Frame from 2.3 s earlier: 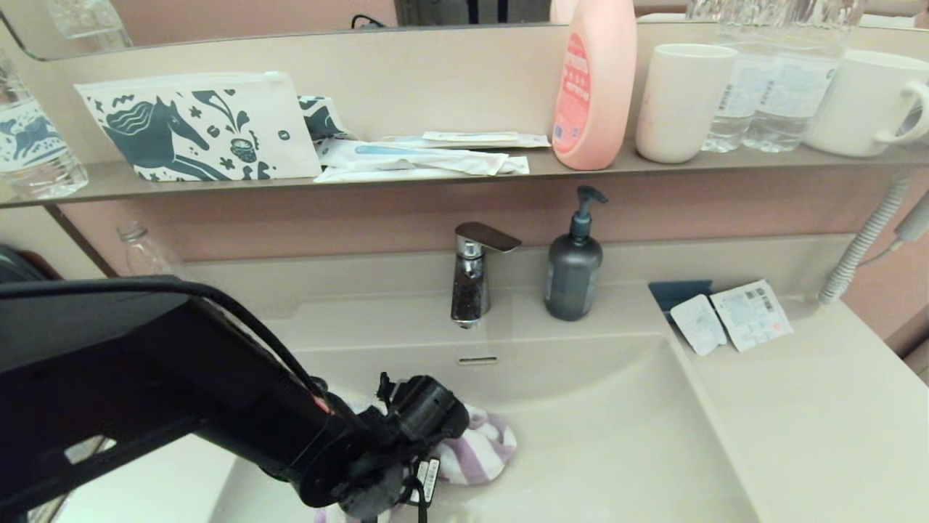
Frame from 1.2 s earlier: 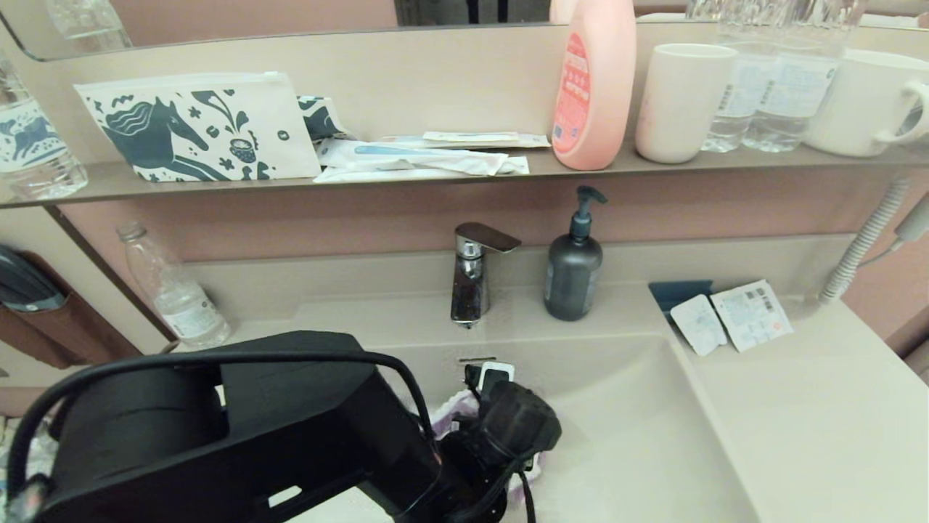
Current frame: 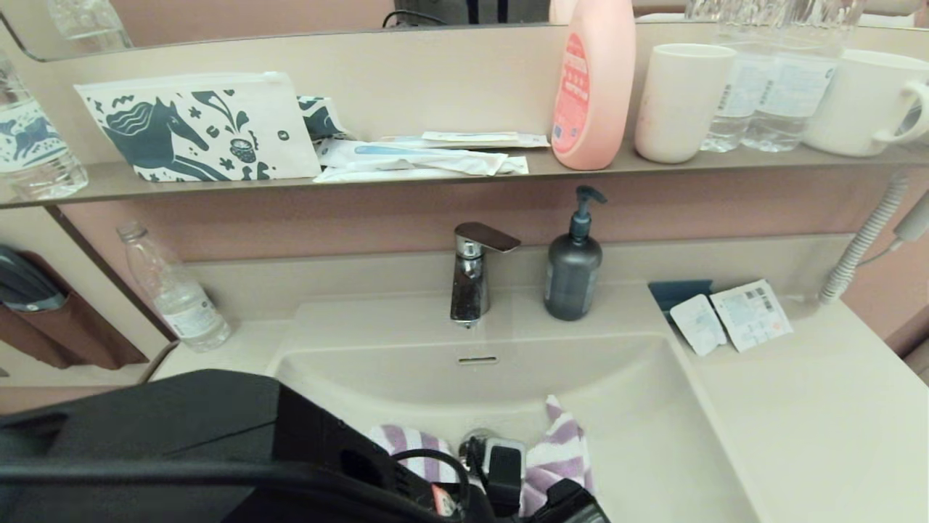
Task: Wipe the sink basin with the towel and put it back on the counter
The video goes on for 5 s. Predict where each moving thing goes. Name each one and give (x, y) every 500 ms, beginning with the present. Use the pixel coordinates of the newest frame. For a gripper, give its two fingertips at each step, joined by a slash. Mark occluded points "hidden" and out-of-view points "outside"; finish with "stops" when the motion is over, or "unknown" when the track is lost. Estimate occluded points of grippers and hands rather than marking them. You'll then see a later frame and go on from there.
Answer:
purple and white striped towel: (493, 474) (474, 470) (470, 452) (482, 442) (490, 458) (466, 484) (420, 501) hidden hidden hidden hidden
robot's left gripper: outside outside (417, 430)/(420, 430) (476, 418)/(479, 419) (535, 463)/(538, 463) outside outside outside outside outside outside

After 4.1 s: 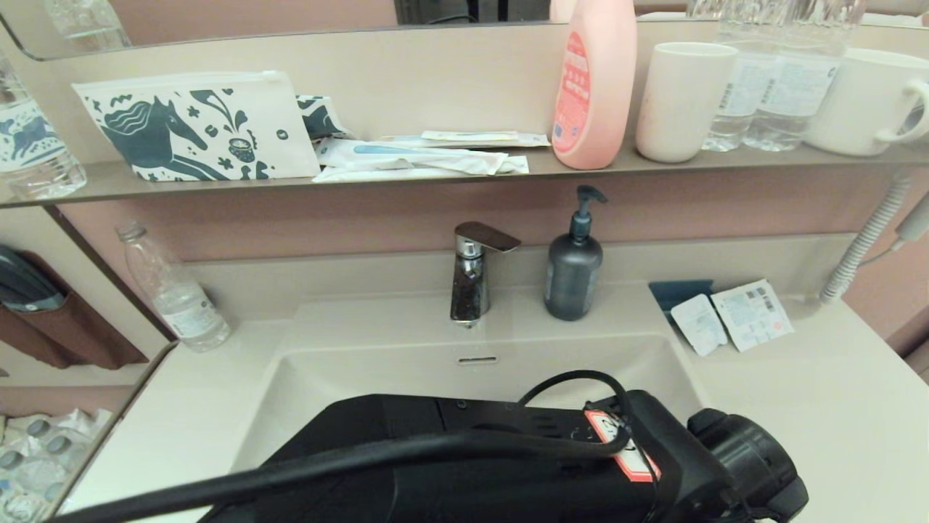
purple and white striped towel: hidden hidden hidden hidden (443, 514) hidden (479, 487) (491, 472) (496, 453) (504, 438) (493, 434)
robot's left gripper: outside outside outside outside outside (462, 472)/(466, 472) (493, 447)/(497, 447) (532, 430)/(536, 430) (525, 389)/(528, 389) (532, 365)/(535, 365) (538, 363)/(541, 362)

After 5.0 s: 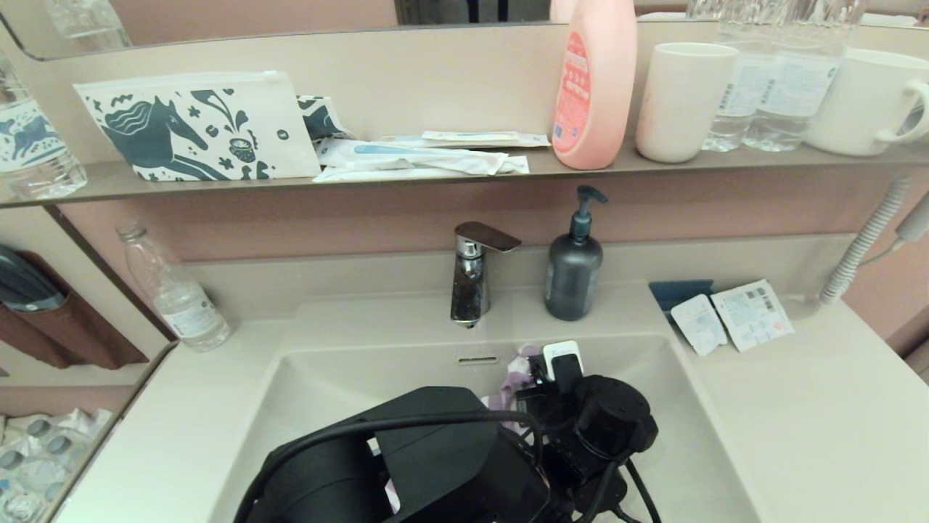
purple and white striped towel: (493, 434) (489, 437) (484, 439) (479, 442) (476, 443) (478, 442) (499, 430) (512, 430) (531, 433) (549, 439) (548, 445)
robot's left gripper: (538, 363)/(541, 362) (535, 355)/(538, 355) (526, 367)/(529, 367) (501, 368)/(504, 369) (471, 358)/(474, 358) (483, 348)/(486, 348) (529, 337)/(532, 337) (553, 359)/(556, 360) (577, 352)/(580, 353) (604, 376)/(607, 376) (582, 364)/(585, 364)

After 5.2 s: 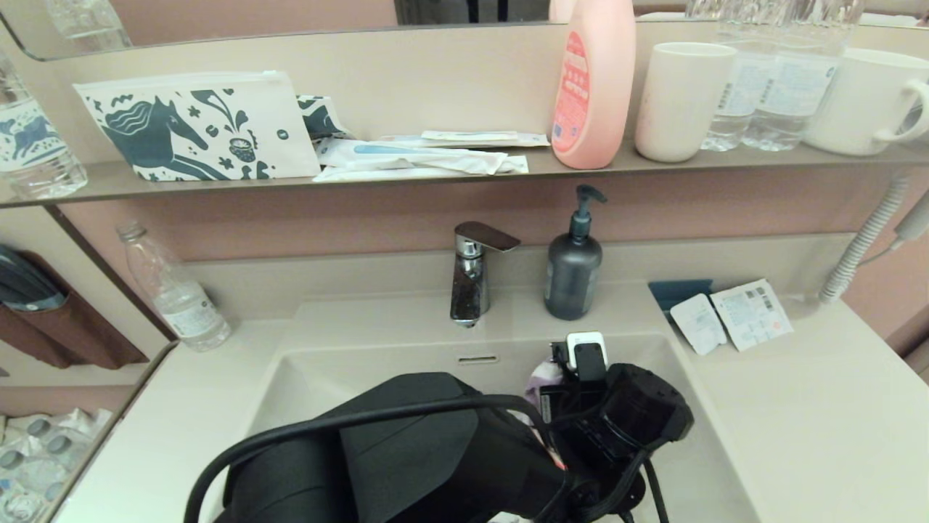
purple and white striped towel: (540, 446) (512, 443) (492, 442) (490, 441) (480, 442) (463, 443) (444, 443) (425, 443) (430, 443) (461, 436) (481, 430)
robot's left gripper: (570, 366)/(573, 365) (534, 346)/(537, 346) (514, 351)/(517, 351) (499, 359)/(502, 359) (471, 366)/(474, 366) (435, 369)/(438, 369) (390, 375)/(393, 375) (351, 375)/(354, 375) (371, 373)/(373, 373) (442, 335)/(444, 335) (490, 327)/(493, 327)

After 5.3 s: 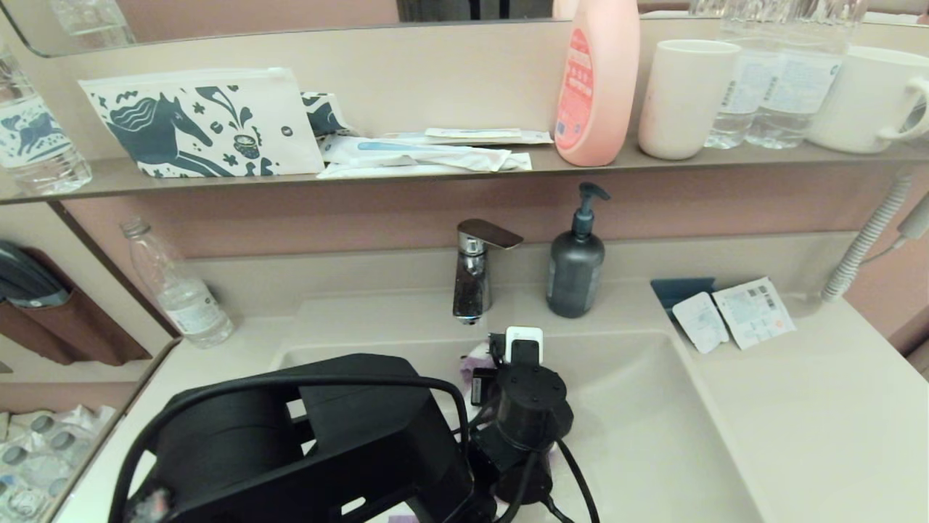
purple and white striped towel: (486, 436) (508, 432) (546, 415) (558, 424) (566, 432) (569, 432) (566, 433) (554, 435) (538, 437) (511, 440) (472, 442)
robot's left gripper: (507, 344)/(510, 344) (535, 345)/(538, 345) (579, 335)/(582, 335) (583, 353)/(586, 354) (601, 362)/(605, 362) (634, 382)/(638, 382) (612, 360)/(616, 360) (588, 365)/(591, 366) (548, 361)/(551, 362) (508, 381)/(511, 382) (436, 392)/(438, 393)

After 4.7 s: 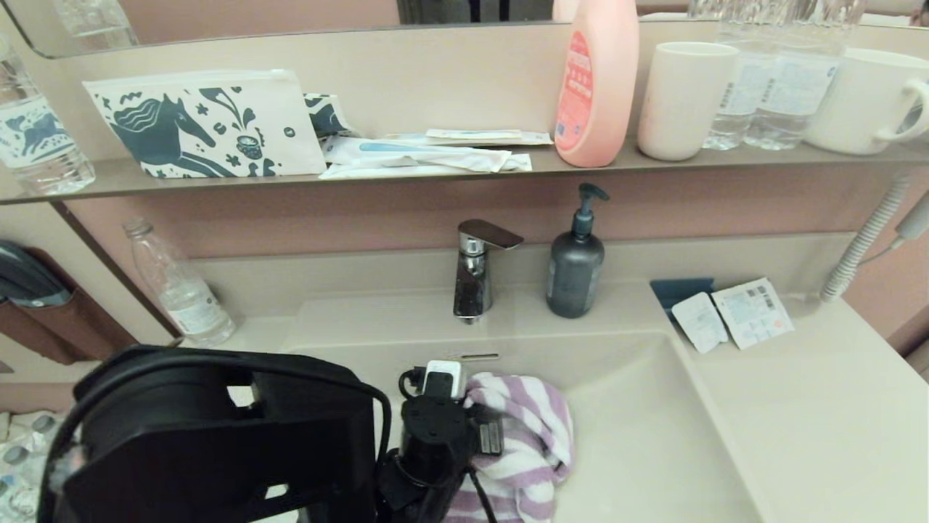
purple and white striped towel: (495, 442) (453, 441) (440, 434) (441, 433) (453, 439) (453, 441) (429, 438) (414, 437) (415, 439) stops
robot's left gripper: (477, 387)/(480, 387) (410, 382)/(412, 383) (381, 355)/(384, 355) (383, 353)/(386, 353) (426, 377)/(428, 377) (418, 384)/(420, 384) (372, 365)/(374, 366) (338, 358)/(341, 358) (371, 381)/(374, 381) (369, 396)/(372, 396) (359, 366)/(362, 366)

